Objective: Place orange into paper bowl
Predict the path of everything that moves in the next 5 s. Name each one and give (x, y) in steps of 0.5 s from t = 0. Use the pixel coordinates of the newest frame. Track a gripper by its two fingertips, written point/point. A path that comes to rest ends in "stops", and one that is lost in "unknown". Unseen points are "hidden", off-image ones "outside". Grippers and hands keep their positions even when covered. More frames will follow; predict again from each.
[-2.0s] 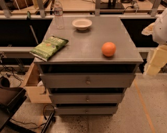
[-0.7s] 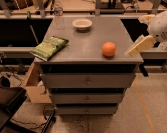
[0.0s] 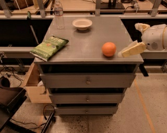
robot gripper: (119, 55)/(136, 26) (115, 55)/(132, 28) (112, 55)/(127, 30) (108, 56)/(122, 33) (104, 57)/(117, 35) (102, 56)/(112, 37) (100, 52)/(106, 40) (100, 51)/(105, 41) (99, 51)/(103, 41) (98, 55)/(106, 38) (98, 59)/(108, 38)

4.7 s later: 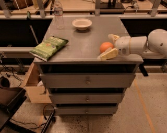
orange: (107, 49) (107, 49) (106, 49) (104, 49) (100, 46) (95, 40) (88, 31) (82, 21) (83, 14) (81, 14) (79, 14)
robot gripper: (98, 58)/(109, 36) (98, 60)/(108, 39) (97, 58)/(105, 41) (97, 56)/(103, 43) (93, 51)/(99, 40) (89, 46)/(94, 34) (81, 36)/(87, 26) (75, 24)/(81, 17) (75, 15)/(81, 11) (74, 16)/(79, 12) (72, 16)/(77, 12)

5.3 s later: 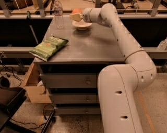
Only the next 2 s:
orange: (78, 15) (79, 16) (81, 17) (80, 18) (79, 18)
robot gripper: (70, 16)/(76, 12) (72, 18)/(77, 13) (74, 19)/(79, 15) (73, 19)/(78, 15) (72, 20)/(78, 16)

